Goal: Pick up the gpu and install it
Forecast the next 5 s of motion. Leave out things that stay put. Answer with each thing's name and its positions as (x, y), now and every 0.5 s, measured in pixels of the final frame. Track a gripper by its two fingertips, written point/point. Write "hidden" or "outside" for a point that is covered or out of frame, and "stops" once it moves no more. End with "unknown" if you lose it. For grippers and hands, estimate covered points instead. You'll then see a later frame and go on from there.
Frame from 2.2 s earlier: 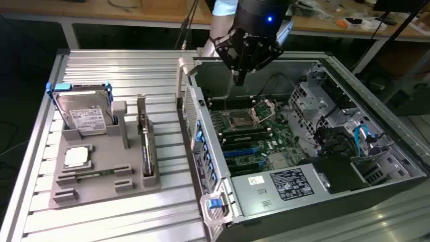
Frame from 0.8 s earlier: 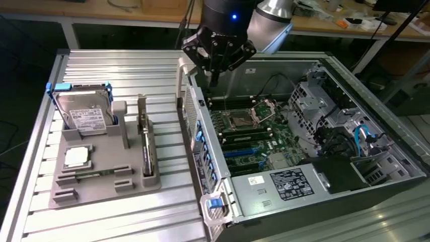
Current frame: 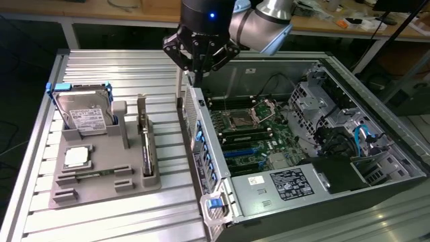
gripper: (197, 84)/(197, 84) (190, 84)/(190, 84) (181, 85)/(180, 85) (171, 85)/(171, 85) (163, 86)/(163, 86) (153, 86)/(153, 86) (143, 87)/(143, 87) (135, 87)/(135, 87) stops

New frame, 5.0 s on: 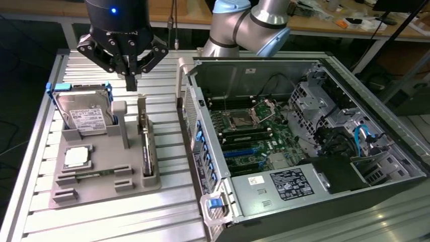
gripper: (133, 87)/(133, 87) (137, 88)/(129, 88) (144, 87)/(121, 87) (145, 86)/(119, 88) (145, 85)/(119, 88) (145, 86)/(119, 88) (147, 85)/(117, 88) (148, 88)/(117, 91) (148, 93)/(118, 95) (148, 96)/(119, 99) (149, 101)/(120, 104)

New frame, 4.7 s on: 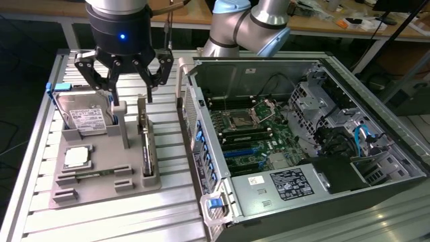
gripper: (148, 98)/(119, 101) (149, 103)/(120, 106) (152, 104)/(124, 107) (153, 106)/(125, 109) (153, 110)/(125, 113) (153, 113)/(126, 116) (154, 116)/(127, 119) (154, 119)/(127, 123) (154, 123)/(128, 127) (154, 128)/(128, 132) (155, 131)/(129, 135)

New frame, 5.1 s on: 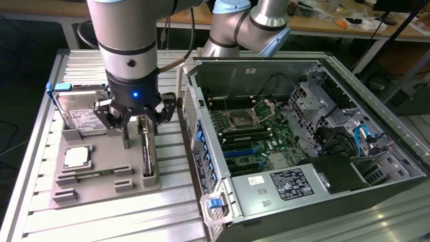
gripper: (155, 131)/(129, 135) (155, 135)/(130, 139) (155, 137)/(130, 140) (155, 139)/(131, 142) (155, 141)/(131, 144) (155, 141)/(131, 144) (157, 141)/(133, 144) (157, 141)/(133, 144) (155, 141)/(136, 144) (150, 143)/(141, 144) (150, 143)/(142, 144)

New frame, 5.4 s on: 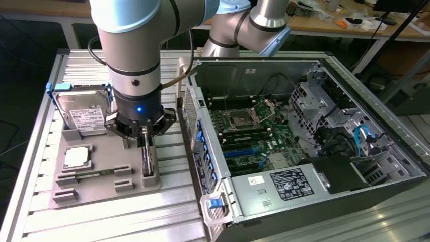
graphics card: (146, 141) (145, 141) (145, 139) (145, 137) (145, 134) (144, 131) (144, 127) (144, 123) (144, 120) (143, 114) (143, 110)
gripper: (150, 143)/(142, 144) (150, 143)/(142, 144) (149, 141)/(141, 142) (149, 138)/(141, 139) (149, 134)/(141, 135) (149, 131)/(140, 132) (149, 128)/(140, 128) (149, 124)/(140, 125) (149, 119)/(140, 120) (149, 113)/(139, 114) (149, 108)/(139, 109)

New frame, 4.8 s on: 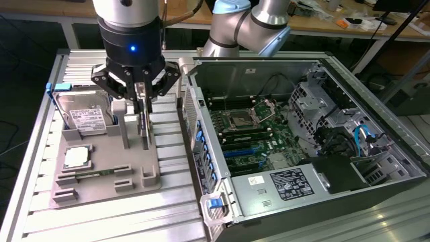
graphics card: (143, 110) (143, 105) (144, 98) (144, 91) (144, 85) (144, 79) (145, 74) (148, 69) (150, 65) (153, 60) (155, 56)
gripper: (149, 110)/(139, 111) (149, 104)/(139, 105) (149, 97)/(139, 97) (149, 90)/(139, 91) (149, 84)/(139, 85) (150, 78)/(139, 78) (150, 71)/(139, 72) (150, 65)/(139, 65) (151, 57)/(139, 58) (153, 57)/(142, 58) (161, 57)/(150, 58)

